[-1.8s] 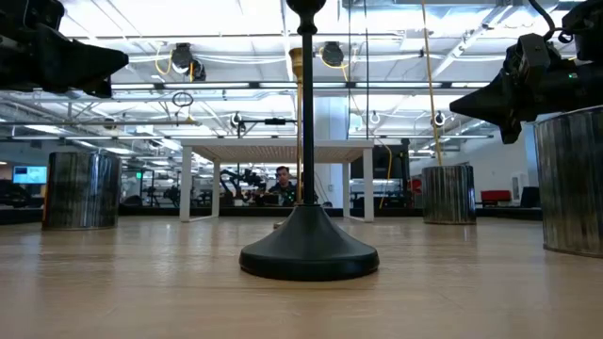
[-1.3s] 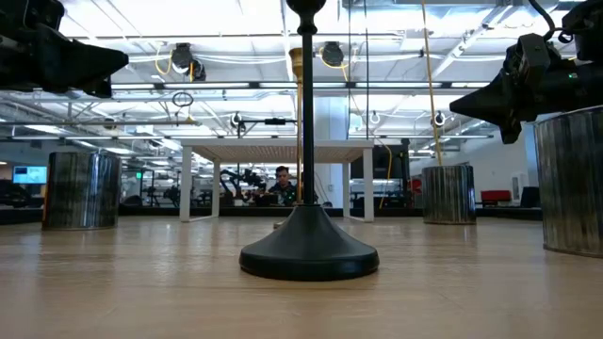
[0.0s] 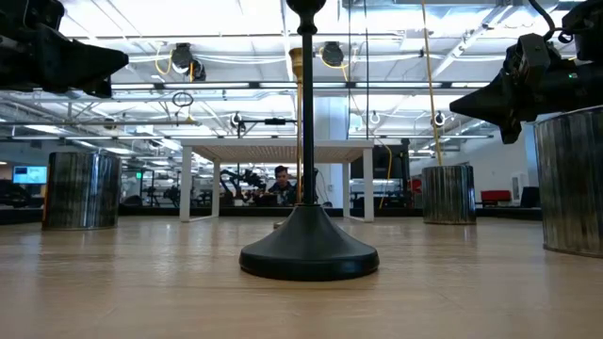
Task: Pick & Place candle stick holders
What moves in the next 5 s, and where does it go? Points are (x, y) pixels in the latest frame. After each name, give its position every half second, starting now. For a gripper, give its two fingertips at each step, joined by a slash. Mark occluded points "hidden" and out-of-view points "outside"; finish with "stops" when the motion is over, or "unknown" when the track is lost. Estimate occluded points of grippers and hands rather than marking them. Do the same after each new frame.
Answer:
robot's left gripper: (125, 60)/(121, 58) (125, 59)/(121, 58) (125, 60)/(121, 58) (125, 60)/(121, 58) (125, 59)/(121, 58) (125, 60)/(121, 58) (125, 59)/(121, 58) (125, 60)/(121, 58) (126, 60)/(123, 59) (127, 42)/(124, 40) (131, 19)/(120, 9)
robot's right gripper: (455, 115)/(455, 115) (455, 115)/(455, 115) (455, 115)/(455, 115) (455, 115)/(455, 115) (455, 115)/(455, 115) (455, 115)/(455, 115) (455, 115)/(455, 115) (455, 115)/(455, 115) (452, 100)/(452, 101) (468, 16)/(467, 18) (425, 18)/(416, 31)

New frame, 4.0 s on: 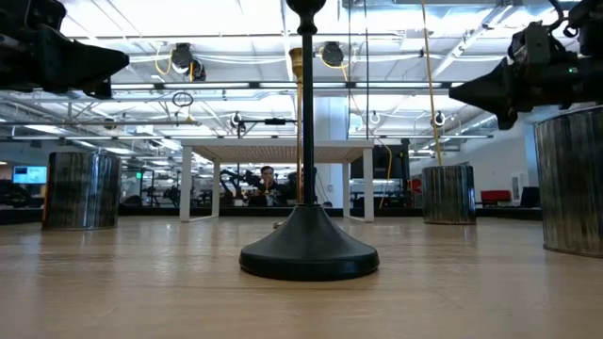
gold candlestick holder: (299, 139) (299, 139) (299, 139) (299, 139) (299, 139) (299, 139) (307, 108) (316, 69) (323, 60) (326, 97) (327, 98)
robot's left gripper: (126, 60)/(123, 59) (127, 42)/(124, 40) (131, 19)/(120, 9) (138, 31)/(128, 18) (139, 37)/(129, 25) (139, 37)/(129, 26) (139, 37)/(129, 26) (141, 41)/(132, 30) stops
robot's right gripper: (452, 100)/(452, 101) (468, 16)/(467, 18) (425, 18)/(416, 31) (342, 68)/(339, 80) (304, 100)/(305, 110) (297, 115)/(298, 120) (298, 88)/(298, 89) outside (328, 66)/(329, 67) (321, 80)/(321, 81) (322, 81)/(323, 82)

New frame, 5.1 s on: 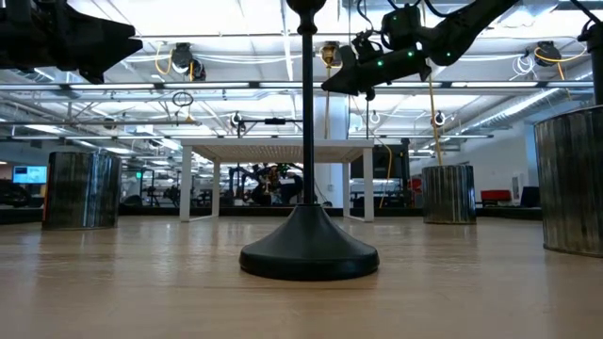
black candlestick holder: (308, 137) (308, 137) (308, 137) (308, 137) (308, 137) (308, 137) (306, 133) (305, 127) (285, 61) (267, 17) (269, 52)
robot's left gripper: (141, 42)/(133, 31) (142, 48)/(133, 37) (143, 71)/(133, 61) (137, 68)/(123, 57) stops
robot's right gripper: (322, 81)/(323, 82) (321, 82)/(324, 85) (324, 91)/(329, 95) (362, 94)/(363, 101) (390, 79)/(374, 93) (390, 49)/(357, 80) (319, 50)/(281, 89) (312, 141)/(299, 151) (271, 111)/(270, 112) outside (272, 72)/(272, 73)

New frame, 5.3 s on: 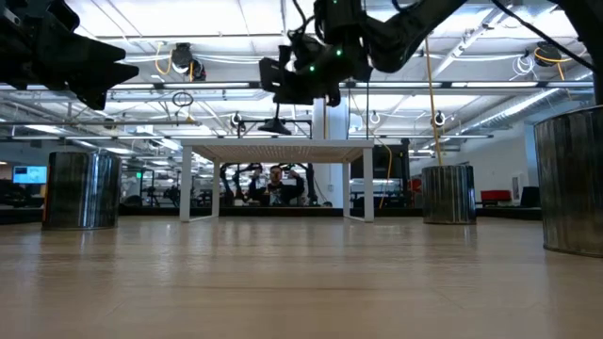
black candlestick holder: (278, 91) (281, 104) (285, 111) stops
robot's left gripper: (137, 70)/(123, 56) (137, 70)/(123, 56) (137, 70)/(123, 56) (137, 70)/(123, 56) (136, 82)/(121, 71) (121, 84)/(98, 76) (47, 57)/outside outside outside outside outside
robot's right gripper: (278, 97)/(279, 97) (283, 107)/(284, 107) (288, 116)/(289, 116) (289, 117)/(293, 118) (284, 117)/(291, 118) (288, 102)/(298, 101) (269, 84)/(279, 83) (261, 75)/(272, 76) stops

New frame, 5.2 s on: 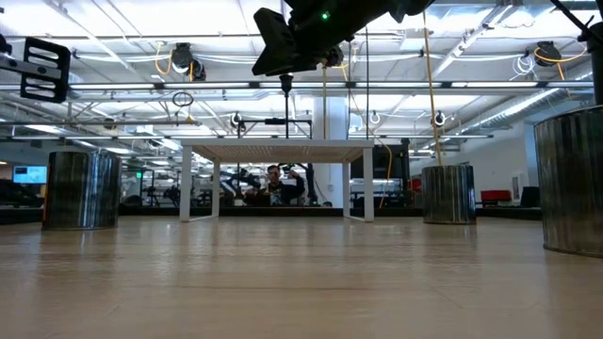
gold candlestick holder: hidden (25, 58) (155, 8) (194, 36) (226, 66) (232, 95) stops
robot's left gripper: outside outside outside outside (237, 52)/(237, 52) (240, 86)/(241, 86) (240, 92)/(242, 91) (236, 100)/(241, 98) (207, 92)/(212, 89) (158, 113)/(156, 103) (104, 130)/(99, 121)
robot's right gripper: (261, 75)/(271, 75) (260, 74)/(271, 74) (285, 41)/(291, 43) (330, 50)/(331, 52) (348, 54)/(346, 63) (348, 68)/(347, 75) stops

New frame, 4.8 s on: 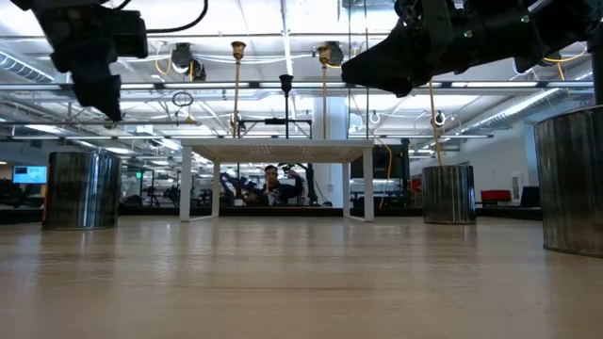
ribbed metal cup: (82, 190) (82, 190) (84, 190) (96, 178) (173, 104) (217, 93) (222, 115) stops
robot's left gripper: (119, 120)/(115, 109) (89, 153)/(81, 148) (87, 172)/(76, 172) (97, 151)/(97, 151) (178, 40)/(178, 40) (213, 81)/(213, 81) (223, 99)/(223, 99) (224, 99)/(224, 99) (229, 99)/(228, 98) (238, 72)/(237, 73) (217, 42)/(217, 41)
robot's right gripper: (346, 70)/(346, 77) (346, 71)/(346, 78) (346, 70)/(346, 78) (346, 69)/(346, 78) (345, 66)/(345, 75) (345, 66)/(345, 76) (346, 68)/(346, 77) (346, 69)/(346, 78) (346, 69)/(346, 78) (349, 78)/(348, 86) (359, 89)/(356, 96)

